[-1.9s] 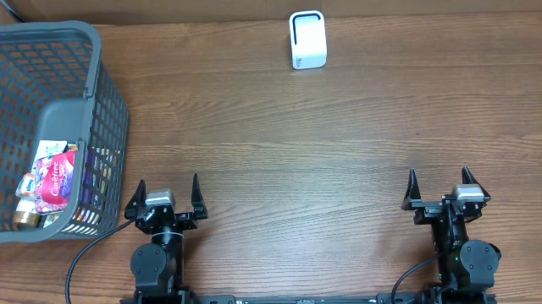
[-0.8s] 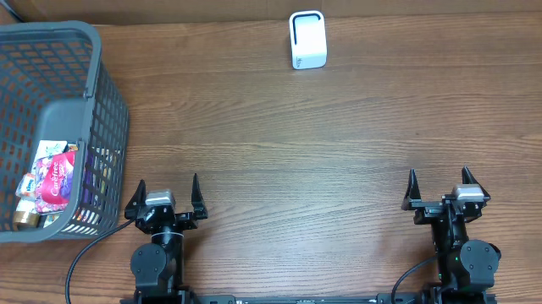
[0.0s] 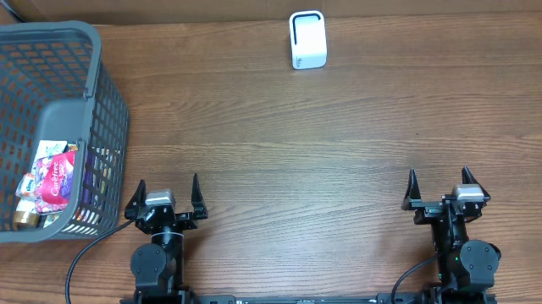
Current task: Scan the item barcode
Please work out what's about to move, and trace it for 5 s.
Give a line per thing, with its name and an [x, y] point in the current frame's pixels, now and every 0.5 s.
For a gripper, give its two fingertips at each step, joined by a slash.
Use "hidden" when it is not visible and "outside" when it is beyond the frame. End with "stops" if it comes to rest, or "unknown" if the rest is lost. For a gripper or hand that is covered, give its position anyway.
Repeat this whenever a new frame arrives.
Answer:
robot's left gripper: [147, 182]/[192, 176] [147, 182]/[192, 176] [172, 164]/[217, 177] [171, 163]/[221, 183] [134, 114]/[190, 118] outside outside outside/[23, 133] [15, 187]/[41, 147] [4, 198]/[34, 154] [44, 192]/[73, 159]

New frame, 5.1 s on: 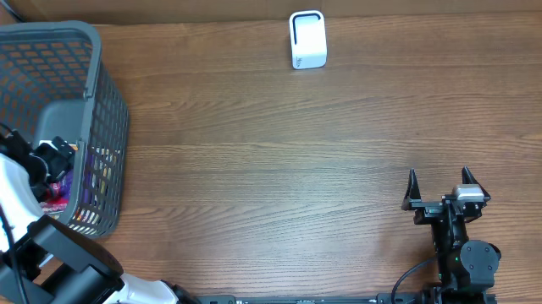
pink and purple Carefree pack: [58, 181] [59, 182] [60, 183] [58, 184] [60, 182] [57, 171] [62, 130] [195, 111] [268, 145] [271, 168] [271, 168]
robot's left gripper: [48, 191]/[78, 160] [51, 190]/[68, 174] [54, 175]/[55, 175] [17, 176]/[44, 152] [36, 204]/[70, 174] [59, 188]/[59, 187] outside [168, 72]/[168, 72] [257, 135]/[257, 135] [256, 119]/[271, 118] [184, 87]/[233, 81]

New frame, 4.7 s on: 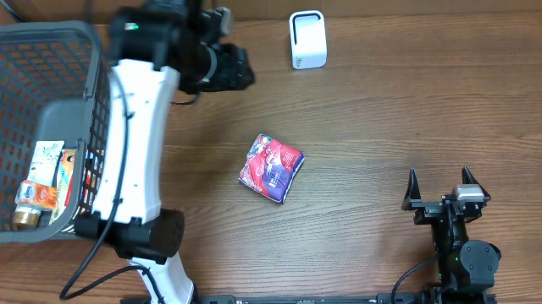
pale yellow wipes packet: [80, 189] [80, 189] [80, 189] [80, 189] [80, 189] [80, 190] [81, 189] [81, 187] [69, 173] [14, 124] [88, 68]
small orange tissue pack: [37, 195] hidden [37, 195] hidden hidden hidden hidden hidden hidden [60, 190] hidden
robot's left gripper: [216, 84]/[248, 80] [133, 87]/[184, 74] outside [28, 181]/[63, 147] [68, 191]/[100, 164] [77, 192]/[95, 177] [83, 185]/[89, 179] [81, 176]/[109, 148] [95, 173]/[95, 173] [1, 94]/[1, 94] [66, 22]/[66, 22]

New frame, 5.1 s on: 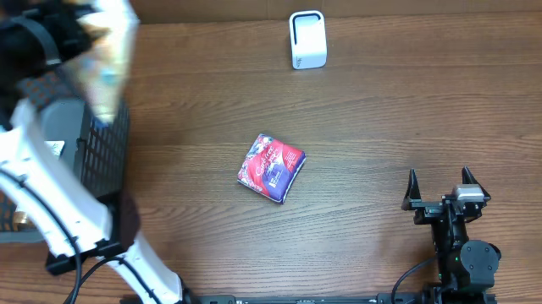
pale yellow wipes packet: [102, 61] [302, 91] [330, 120] [349, 139] stops
small orange tissue pack: hidden [60, 190] [60, 190] [60, 190] [60, 190] [60, 190] [60, 190] hidden hidden hidden [114, 52]
robot's left gripper: [104, 16]/[104, 16] [321, 79]/[321, 79] [347, 116]/[357, 118] [319, 77]/[344, 78] [14, 44]/[49, 18] outside/[4, 110] [46, 177]/[66, 150] [65, 192]/[80, 167] [72, 198]/[79, 187] [65, 189]/[66, 189] [43, 80]/[43, 80]

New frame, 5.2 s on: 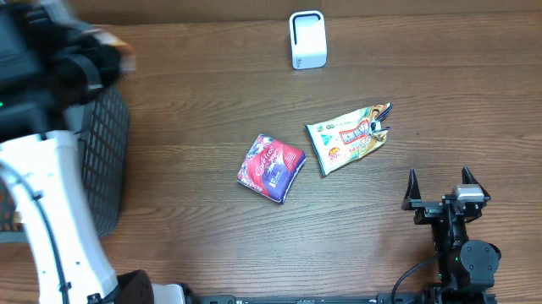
small orange tissue pack: [114, 52] [303, 124] [328, 192] stops
robot's left gripper: [127, 57]/[127, 57] [306, 125]/[306, 125] [308, 152]/[330, 153] [184, 48]/[229, 39] outside/[16, 83] [13, 141]/[52, 121] [12, 158]/[51, 145] [3, 172]/[39, 157] outside/[6, 135] [7, 156]/[45, 144] [29, 166]/[70, 163]

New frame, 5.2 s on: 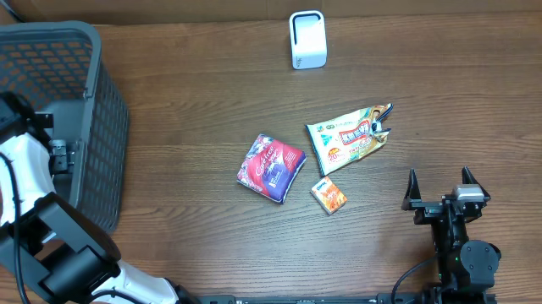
white tube with gold cap: [39, 183] [39, 183] [42, 183] [53, 178] [47, 149] [45, 85] [148, 37] [286, 92] [357, 147] [358, 170] [357, 180]
robot's left gripper: [19, 170]/[65, 167] [24, 183]/[66, 177] [28, 186]/[66, 180] [52, 190]/[64, 188] [59, 169]/[60, 169] [27, 78]/[28, 78] [165, 36]/[166, 36] [335, 107]/[335, 107] [354, 141]/[362, 140] [340, 127]/[360, 125] [272, 90]/[322, 92]

